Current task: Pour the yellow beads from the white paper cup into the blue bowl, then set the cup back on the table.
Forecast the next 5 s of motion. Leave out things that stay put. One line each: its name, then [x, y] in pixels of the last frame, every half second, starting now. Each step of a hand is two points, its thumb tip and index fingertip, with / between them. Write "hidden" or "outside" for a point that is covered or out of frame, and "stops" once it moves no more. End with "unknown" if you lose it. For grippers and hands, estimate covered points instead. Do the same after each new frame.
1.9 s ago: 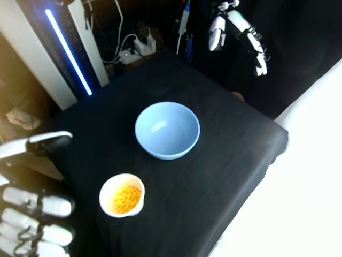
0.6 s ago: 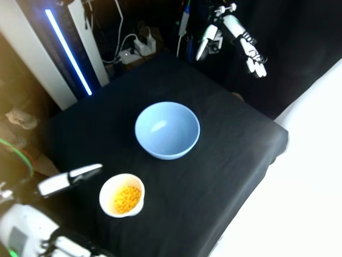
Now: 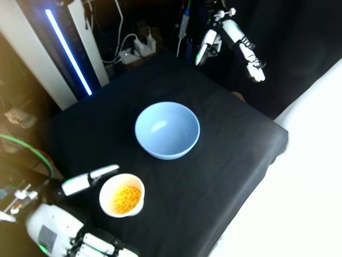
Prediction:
white paper cup: [122, 196] [122, 196] [122, 197] [123, 198] [123, 186] [129, 162] [137, 140] [151, 129] [154, 129] stops
left robot hand: [118, 168]/[137, 256] [122, 163]/[145, 255] [131, 168]/[155, 244] [134, 169]/[158, 222] [135, 165]/[150, 198] [132, 147]/[159, 175] [133, 130]/[170, 154] [144, 120]/[183, 142] [147, 117]/[183, 145] [147, 119]/[188, 151] [147, 122]/[187, 151]
right robot hand: [197, 64]/[258, 80] [196, 64]/[257, 80] [196, 66]/[255, 82] [197, 69]/[254, 82] [197, 69]/[254, 84] [198, 70]/[253, 82] [199, 70]/[252, 80] [198, 70]/[252, 81] [198, 71]/[253, 84] stops

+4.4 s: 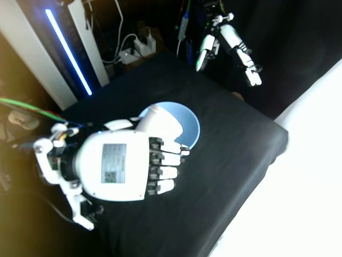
white paper cup: [156, 130] [156, 131] [155, 132] [153, 134] [140, 142] [132, 150] [128, 161] [123, 170] [123, 177] [122, 181] [116, 185]
left robot hand: [148, 119]/[188, 150] [147, 121]/[188, 151] [146, 123]/[187, 152] [143, 126]/[184, 154] [133, 132]/[174, 161] [127, 136]/[168, 173] [127, 136]/[171, 194] [125, 141]/[166, 209] [125, 149]/[160, 216] [125, 155]/[156, 218] [120, 160]/[149, 221]

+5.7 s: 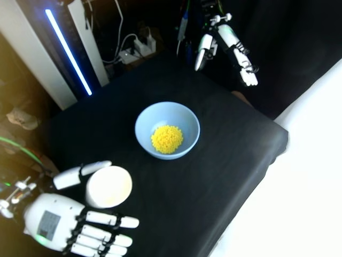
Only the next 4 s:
white paper cup: [108, 187] [97, 188] [92, 189] [89, 188] [90, 186] stops
left robot hand: [111, 163]/[138, 223] [105, 165]/[131, 224] [102, 167]/[127, 223] [100, 165]/[125, 221] [101, 161]/[127, 222] [102, 160]/[129, 222] [98, 158]/[127, 223] [92, 149]/[123, 218] [88, 145]/[121, 214]

